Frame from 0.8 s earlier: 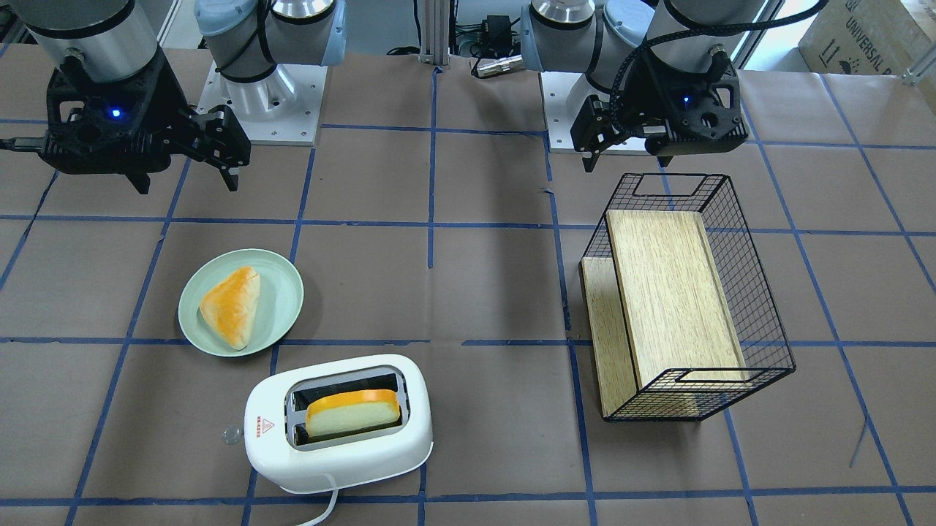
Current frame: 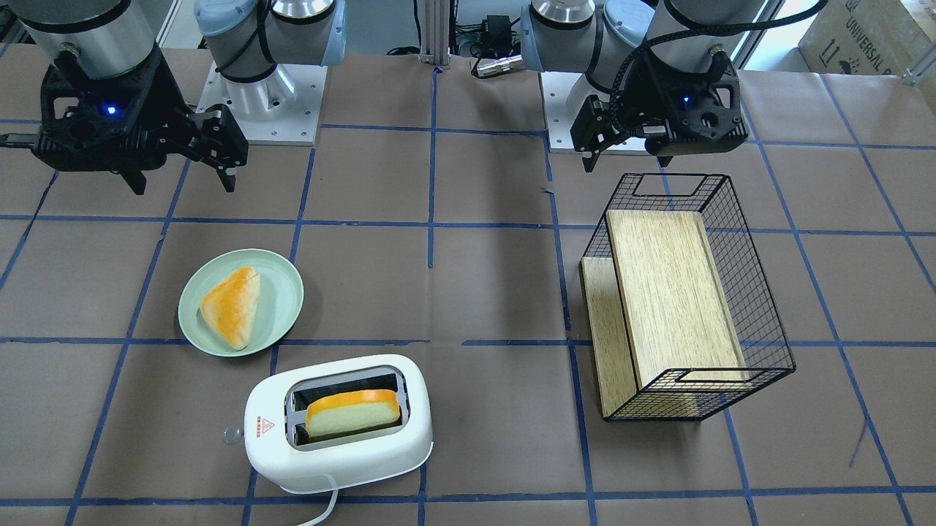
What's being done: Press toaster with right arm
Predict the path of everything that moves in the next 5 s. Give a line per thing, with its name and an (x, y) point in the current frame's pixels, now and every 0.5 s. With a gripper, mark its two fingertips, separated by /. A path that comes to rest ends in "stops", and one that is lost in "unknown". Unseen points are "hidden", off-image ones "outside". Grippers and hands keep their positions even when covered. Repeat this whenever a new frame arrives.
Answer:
left gripper: (139, 193)/(231, 191) (141, 210)/(218, 205) (147, 237)/(191, 232) (163, 299)/(184, 294) (179, 365)/(188, 359) (194, 415)/(196, 407) (208, 423)/(210, 416) (222, 432)/(224, 424) (233, 439)/(234, 431) stops

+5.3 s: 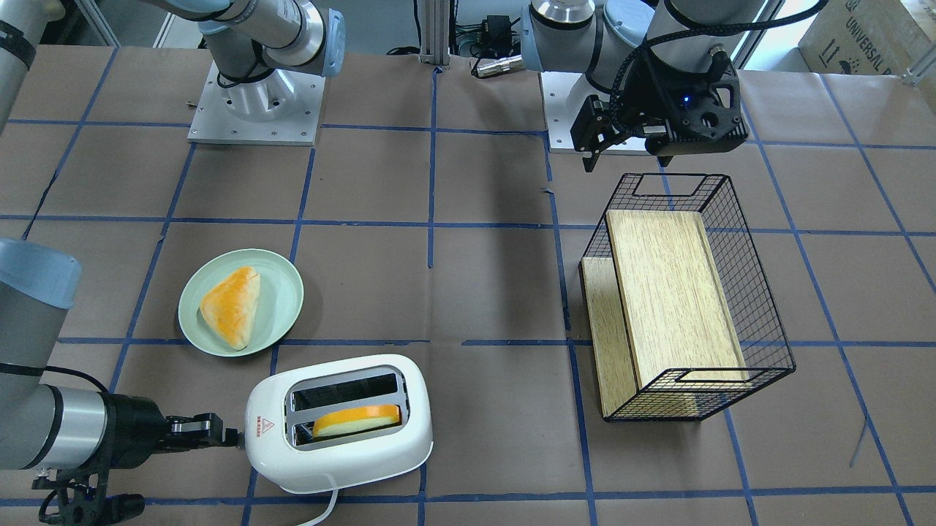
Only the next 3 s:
left gripper: (238, 441)/(238, 434) (223, 443)/(223, 435) (208, 444)/(209, 437) (192, 446)/(194, 438) (170, 359)/(207, 347) (148, 268)/(222, 252) (136, 219)/(230, 200)

